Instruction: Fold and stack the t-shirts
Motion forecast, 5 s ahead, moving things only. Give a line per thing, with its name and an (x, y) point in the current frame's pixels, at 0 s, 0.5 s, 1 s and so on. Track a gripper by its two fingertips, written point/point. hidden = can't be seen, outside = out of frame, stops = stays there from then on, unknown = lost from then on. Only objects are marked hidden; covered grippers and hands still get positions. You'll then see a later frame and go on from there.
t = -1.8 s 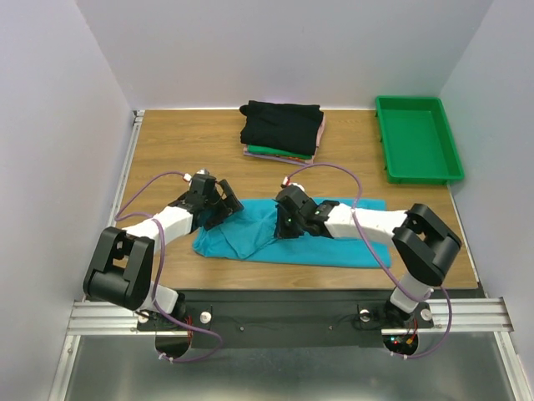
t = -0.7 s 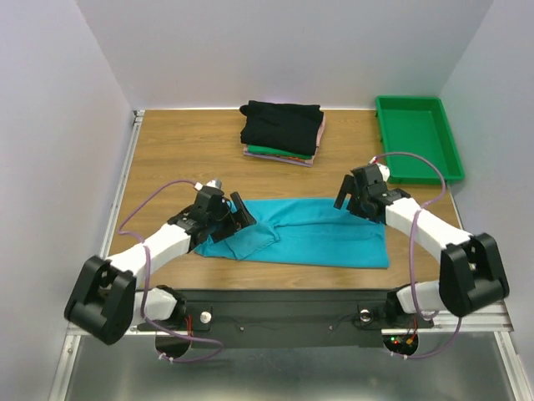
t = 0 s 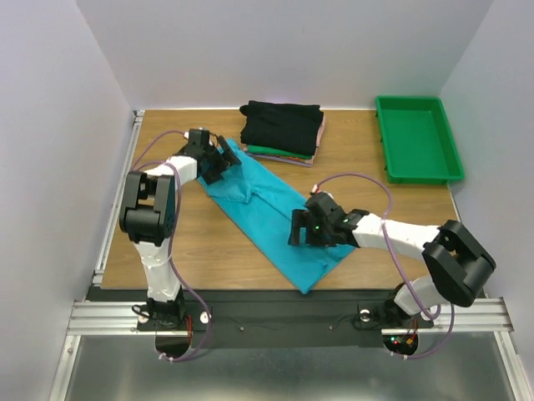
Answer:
turquoise t-shirt: (274, 216) (240, 203) (238, 201) (237, 200) (237, 200) (237, 200) (233, 195) (230, 182) (229, 176) stops
robot's left gripper: (221, 177)/(240, 163) (207, 149)/(226, 135) (202, 156)/(226, 142) (222, 274)/(249, 266) (228, 284)/(244, 278) (237, 280)/(237, 280) (235, 259)/(235, 259) (218, 209)/(218, 209) (204, 192)/(204, 192) (195, 188)/(215, 172) (202, 195)/(223, 179)
robot's right gripper: (289, 244)/(314, 245) (250, 257)/(274, 253) (266, 238)/(291, 234) (287, 246)/(311, 245) (291, 254)/(309, 253) (292, 259)/(296, 259) (273, 235)/(274, 235) (258, 185)/(259, 185) (254, 165)/(254, 165) (245, 161)/(256, 160) (247, 180)/(269, 176)

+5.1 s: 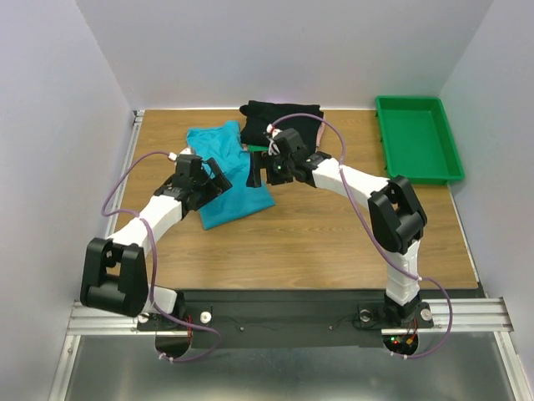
turquoise t-shirt: (229, 175) (226, 173) (224, 173) (224, 173) (224, 173) (231, 184) (256, 220) (262, 218) (260, 212) (252, 204) (248, 200)
robot's left gripper: (209, 199)/(230, 184) (209, 188)/(229, 175) (200, 191)/(220, 176) (188, 218)/(208, 200) (196, 227)/(203, 220) (205, 227)/(205, 227) (244, 263)/(244, 263) (265, 256)/(265, 256) (238, 220)/(238, 220) (212, 196)/(212, 196) (198, 188)/(217, 170)
robot's right gripper: (246, 185)/(268, 182) (242, 200)/(262, 196) (242, 202)/(261, 198) (247, 203)/(267, 198) (256, 207)/(268, 205) (268, 216)/(268, 216) (307, 249)/(307, 249) (312, 234)/(312, 234) (289, 189)/(290, 189) (279, 167)/(280, 167) (260, 165)/(283, 164)

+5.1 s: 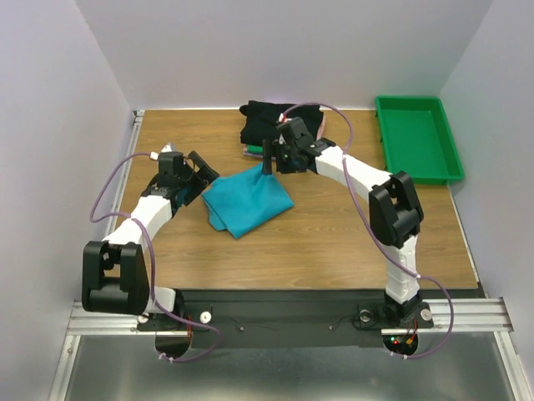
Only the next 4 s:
turquoise t-shirt: (248, 200) (248, 200) (251, 201) (256, 174) (266, 126) (279, 118) (281, 124) stops
robot's left gripper: (200, 192)/(218, 175) (210, 216)/(229, 201) (234, 207)/(234, 207) (236, 173)/(237, 173) (250, 105)/(250, 105) (261, 117)/(262, 117) (246, 109)/(265, 102) (221, 132)/(245, 126) unknown
robot's right gripper: (264, 172)/(288, 170) (267, 190)/(289, 185) (269, 197)/(273, 196) (277, 174)/(277, 174) (286, 119)/(287, 119) (303, 125)/(303, 125) (299, 130)/(324, 133) (328, 136)/(355, 144) unknown

